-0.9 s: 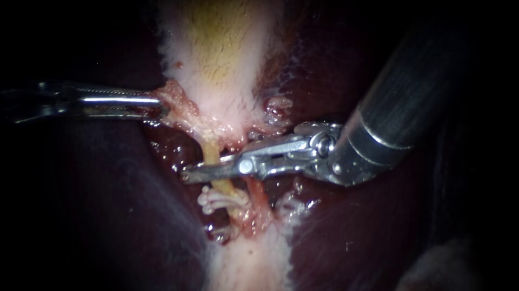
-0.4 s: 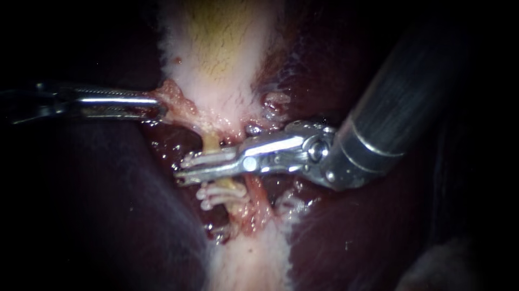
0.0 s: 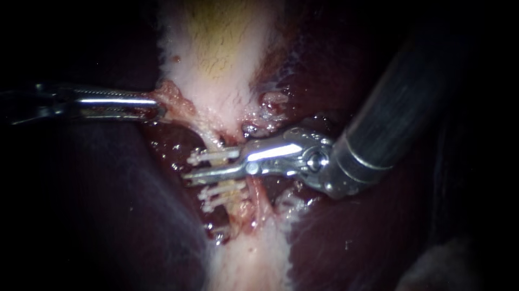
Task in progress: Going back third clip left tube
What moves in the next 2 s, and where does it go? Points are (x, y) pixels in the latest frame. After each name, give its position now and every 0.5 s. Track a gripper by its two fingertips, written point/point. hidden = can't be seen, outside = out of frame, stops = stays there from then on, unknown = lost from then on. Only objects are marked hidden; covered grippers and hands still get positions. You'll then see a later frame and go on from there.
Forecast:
white surgical clip: (213, 155) (208, 151) (208, 154) (217, 153) (225, 153)
left gripper: (165, 104)/(164, 116) (164, 103)/(162, 116) (163, 103)/(161, 116) (179, 106)/(177, 119) (195, 109)/(192, 123)
right gripper: (183, 177)/(193, 158) (225, 175)/(234, 141) (299, 189)/(297, 145) (313, 191)/(310, 145) (326, 193)/(323, 146)

